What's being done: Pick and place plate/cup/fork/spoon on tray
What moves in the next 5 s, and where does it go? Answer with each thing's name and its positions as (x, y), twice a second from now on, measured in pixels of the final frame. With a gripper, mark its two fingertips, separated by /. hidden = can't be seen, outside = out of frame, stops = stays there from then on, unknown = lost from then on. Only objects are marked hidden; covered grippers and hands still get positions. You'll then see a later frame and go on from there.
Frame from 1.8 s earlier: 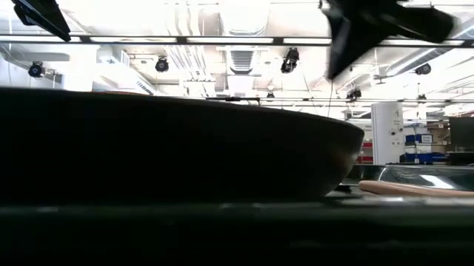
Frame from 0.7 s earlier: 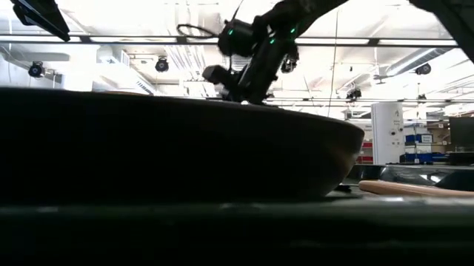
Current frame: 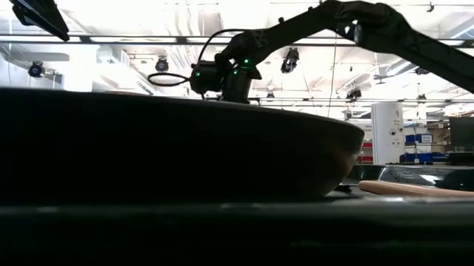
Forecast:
metal spoon with wooden handle: hidden hidden hidden hidden hidden hidden hidden (357, 1) (426, 92) (424, 171) (409, 181)
dark round plate: (141, 148) (141, 148) (141, 148) (141, 148) (141, 148) (141, 148) (141, 148) (141, 148) (141, 148) (141, 148) (130, 149)
metal fork with wooden handle: (404, 188) (404, 188) (404, 188) (404, 188) (404, 188) (404, 188) (404, 188) (404, 188) (404, 188) (404, 188) (389, 188)
right gripper: (213, 161)/(236, 164) (216, 154)/(236, 157) (228, 160)/(244, 163) (230, 165)/(240, 166) (231, 166)/(237, 167) (230, 166)/(236, 166) outside outside (433, 92)/(446, 92) (442, 182)/(456, 183) (415, 187)/(430, 188)

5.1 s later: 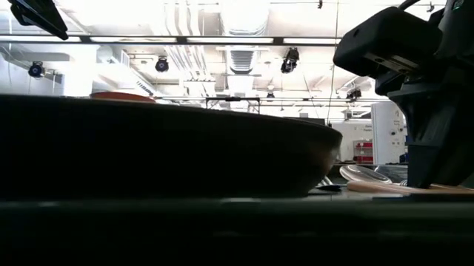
metal spoon with wooden handle: (406, 183) (410, 182) (410, 181) (411, 181) (427, 181) (433, 182) (431, 182) (421, 181) (398, 180) (349, 177) (328, 176)
black tray: (231, 218) (233, 217) (233, 217) (233, 218) (242, 220) (246, 221) (244, 220) (237, 216) (225, 212) (207, 203) (200, 199)
dark round plate: (127, 149) (130, 149) (132, 149) (134, 151) (153, 148) (159, 148) (156, 148) (139, 151) (114, 154) (93, 155) (85, 155)
orange cup: (123, 131) (123, 131) (123, 131) (124, 130) hidden hidden hidden (139, 134) (144, 135) (129, 136) (121, 137)
metal fork with wooden handle: (387, 188) (387, 187) (387, 187) (388, 187) (409, 189) (415, 190) (411, 189) (393, 186) (357, 182) (309, 179) (289, 177)
left gripper: (65, 40)/(67, 31) (65, 40)/(67, 31) (76, 64)/(79, 55) (68, 129)/(83, 122) (68, 170)/(88, 164) (76, 170)/(92, 164) (93, 170)/(106, 164) (106, 169)/(116, 164) (117, 167)/(124, 163) (83, 158)/(90, 155) (68, 135)/(73, 131)
right gripper: (410, 188)/(425, 189) (404, 186)/(440, 187) (344, 43)/(370, 58) outside outside outside outside outside outside (364, 71)/(379, 79) (329, 109)/(340, 116)

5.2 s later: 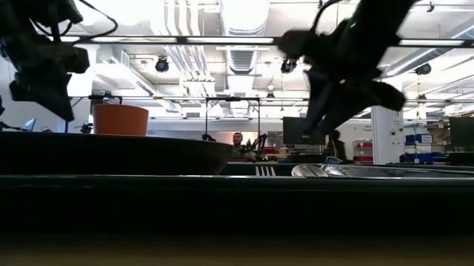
metal spoon with wooden handle: (328, 176) (328, 176) (328, 176) (328, 176) (333, 174) (339, 171) (344, 168) (344, 168) (341, 168) (329, 168) (317, 167)
black tray: (200, 199) (200, 199) (200, 199) (200, 199) (206, 194) (207, 189) (207, 186) (207, 186) (205, 186) (193, 183) (181, 181)
dark round plate: (85, 155) (85, 155) (85, 155) (85, 155) (123, 156) (170, 157) (201, 158) (201, 158) (197, 158) (177, 158) (157, 159)
orange cup: (121, 137) (121, 137) (121, 137) (121, 137) (137, 138) (155, 140) (167, 140) (167, 140) (166, 141) (161, 141) (156, 142)
metal fork with wooden handle: (289, 177) (289, 177) (289, 177) (289, 177) (296, 175) hidden hidden hidden hidden hidden (280, 169)
left gripper: (70, 122)/(73, 118) (63, 126)/(67, 122) (62, 126)/(66, 123) (62, 126)/(66, 123) (61, 127)/(64, 123) (58, 132)/(62, 128) (68, 136)/(73, 132) (92, 147)/(98, 144) (94, 164)/(101, 162) (100, 164)/(107, 162) (107, 163)/(113, 162)
right gripper: (305, 134)/(314, 140) (284, 138)/(291, 145) (294, 151)/(299, 154) (309, 170)/(315, 171) (309, 171)/(315, 172) (311, 168)/(317, 169) (295, 120)/(301, 123) (262, 26)/(268, 29) (259, 0)/(263, 2) stops

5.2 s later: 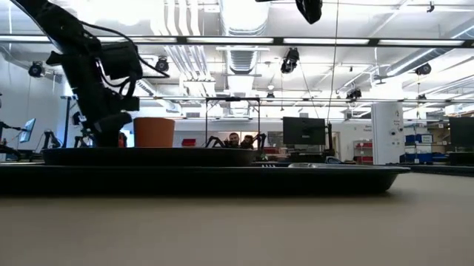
metal spoon with wooden handle: (313, 167) (313, 167) (313, 167) (313, 167) (321, 167) (330, 168) (338, 168) (343, 168) (348, 168) stops
black tray: (176, 180) (176, 180) (176, 180) (176, 180) (191, 180) (206, 180) (220, 180) (229, 181) (238, 181) (243, 181) (243, 181)
dark round plate: (149, 159) (149, 159) (149, 159) (149, 159) (160, 159) (171, 159) (181, 159) (188, 159) (195, 159) (199, 159) (199, 159)
orange cup: (154, 143) (153, 143) (153, 143) (153, 143) (161, 143) (170, 143) (177, 143) (182, 143) (187, 143) stops
metal fork with wooden handle: (280, 169) (280, 169) (280, 169) (280, 169) (289, 169) (299, 170) (308, 170) (313, 170) (319, 170) stops
left gripper: (110, 163)/(116, 162) (110, 134)/(115, 132) (56, 131)/(60, 129) (60, 142)/(65, 140) (72, 150)/(78, 148) (84, 158)/(90, 157) (98, 161)/(103, 159) (115, 140)/(120, 138) (132, 119)/(137, 116) (140, 108)/(144, 105) (133, 110)/(138, 107)
right gripper: (255, 0)/(259, 1) (256, 2)/(260, 6) (256, 4)/(260, 7) (256, 4)/(260, 7) (257, 4)/(261, 8) (258, 5)/(262, 8) (260, 6)/(263, 10) (262, 10)/(266, 14) (265, 14)/(269, 18) (259, 55)/(265, 59) (243, 117)/(251, 121)

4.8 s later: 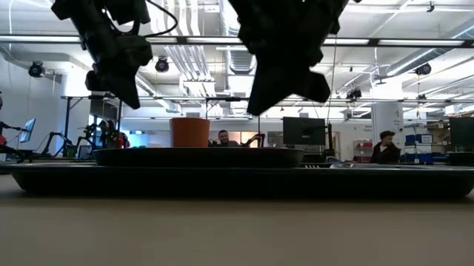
dark round plate: (199, 159) (199, 159) (199, 159) (206, 159) (223, 160) stops
orange cup: (190, 143) (190, 143) (190, 143) (190, 143) (190, 143) (190, 143) (190, 143) (190, 143) (188, 142) (174, 140) (161, 140)
left gripper: (135, 109)/(139, 106) (133, 111)/(137, 108) (133, 111)/(137, 108) (133, 111)/(137, 108) (133, 111)/(137, 108) (149, 97)/(154, 94) (172, 96)/(177, 92) (180, 119)/(184, 115) (176, 128)/(182, 125) (164, 128)/(170, 125) (156, 127)/(162, 125)
right gripper: (248, 112)/(256, 116) (251, 126)/(259, 130) (273, 139)/(281, 142) (286, 147)/(296, 149) (299, 152)/(310, 154) (266, 94)/(273, 97) (244, 52)/(252, 55) (258, 27)/(265, 32) outside outside outside

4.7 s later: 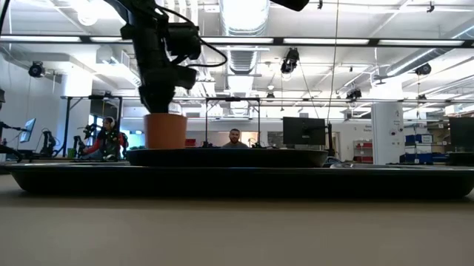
dark round plate: (227, 160) (227, 160) (227, 160) (227, 160) (227, 160) (228, 160) (229, 160) (222, 159) (215, 159) (207, 159) (204, 160)
left gripper: (158, 126)/(164, 124) (155, 128)/(161, 125) (161, 123)/(166, 120) (153, 82)/(158, 78) (143, 68)/(148, 62) (134, 63)/(140, 55) (125, 59)/(131, 49) (123, 57)/(128, 47) (122, 56)/(127, 46) (121, 55)/(125, 45) (119, 52)/(123, 42)
right gripper: outside outside outside (275, 49)/(282, 52) (273, 78)/(282, 81) (270, 113)/(283, 116) (268, 149)/(283, 152) (225, 156)/(240, 158) (171, 155)/(185, 157) (147, 151)/(159, 154) (242, 124)/(250, 126)

